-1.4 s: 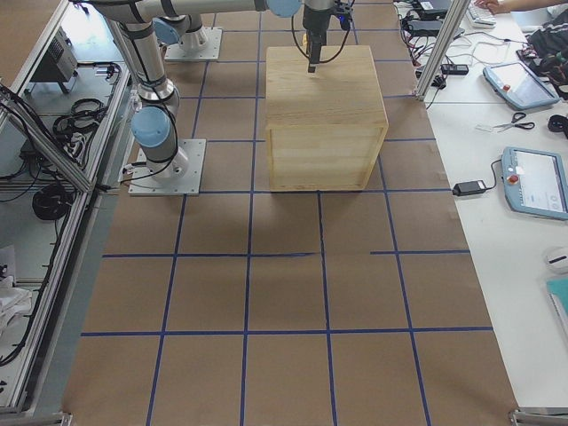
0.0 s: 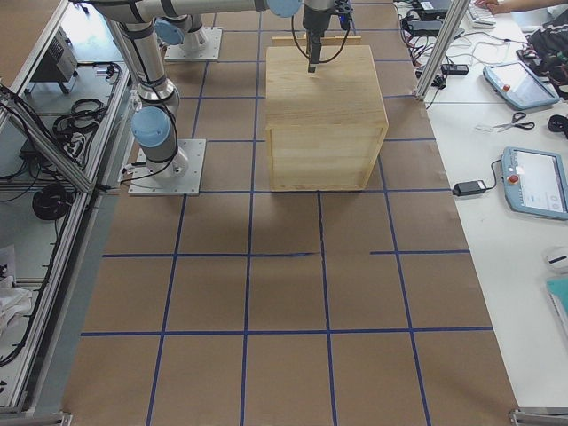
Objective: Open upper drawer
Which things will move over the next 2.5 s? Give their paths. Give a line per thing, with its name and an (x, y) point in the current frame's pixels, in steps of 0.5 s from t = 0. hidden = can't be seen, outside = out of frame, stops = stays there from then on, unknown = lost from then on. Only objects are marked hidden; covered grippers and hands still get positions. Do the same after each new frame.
wooden drawer: (319, 75) (318, 69) (318, 62) (317, 59) stops

